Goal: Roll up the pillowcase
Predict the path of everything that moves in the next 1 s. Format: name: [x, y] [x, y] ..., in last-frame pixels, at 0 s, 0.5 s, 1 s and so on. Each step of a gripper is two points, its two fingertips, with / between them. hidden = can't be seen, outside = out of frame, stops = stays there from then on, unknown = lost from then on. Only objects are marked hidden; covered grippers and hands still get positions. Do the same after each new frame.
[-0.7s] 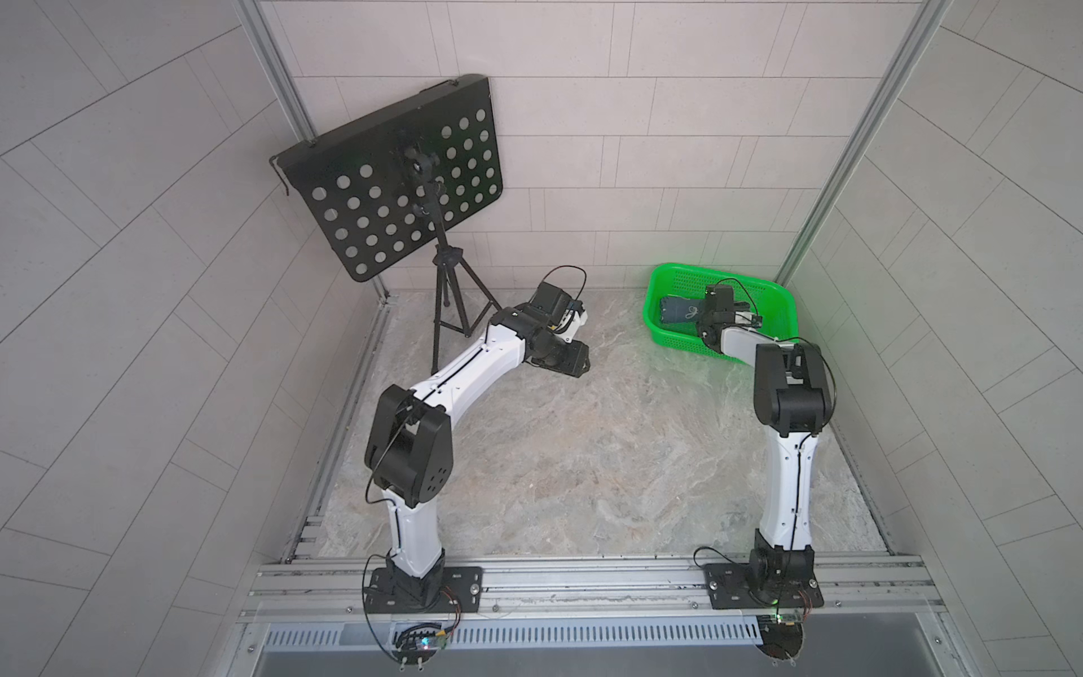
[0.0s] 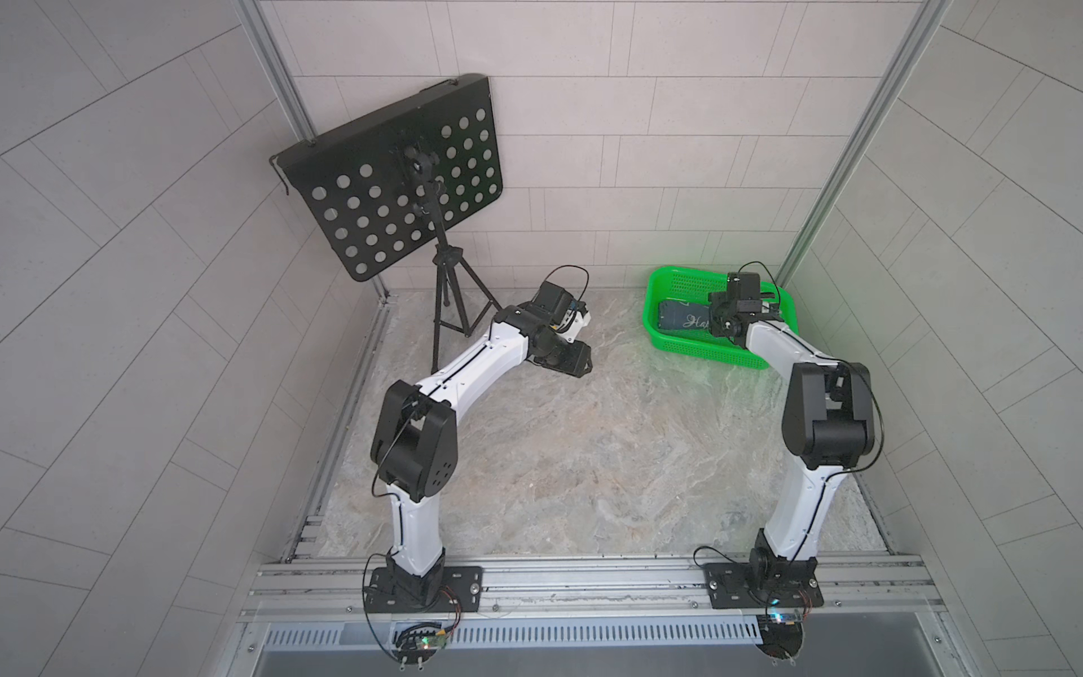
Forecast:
left gripper: [577, 305]/[589, 315] [535, 303]/[548, 311] [433, 342]/[448, 345]
right gripper: [726, 301]/[745, 303] [758, 296]/[777, 298] [758, 352]/[778, 354]

